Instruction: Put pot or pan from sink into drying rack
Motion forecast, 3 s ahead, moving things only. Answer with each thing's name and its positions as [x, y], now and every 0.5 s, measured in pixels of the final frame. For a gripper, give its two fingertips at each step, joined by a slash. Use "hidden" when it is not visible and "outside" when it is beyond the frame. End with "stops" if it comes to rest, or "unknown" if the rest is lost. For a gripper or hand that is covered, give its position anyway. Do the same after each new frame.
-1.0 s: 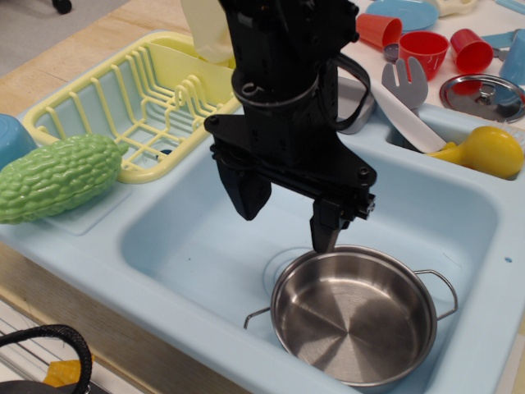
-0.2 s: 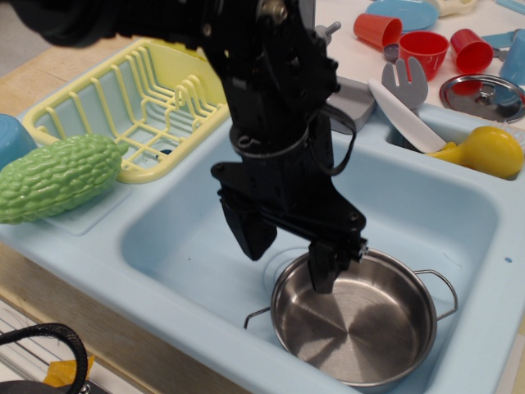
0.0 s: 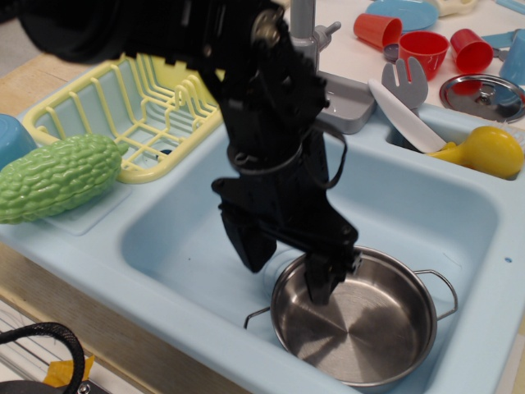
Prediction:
stainless steel pot: [354, 318] [352, 316] [347, 305] [307, 234] [267, 163] [226, 116] [179, 77]
black robot gripper: [255, 272]/[320, 304] [261, 290]/[296, 308] [272, 285]/[284, 291] [235, 212]/[247, 218] [199, 140]/[211, 145] [159, 94]/[171, 100] [112, 62]/[124, 68]

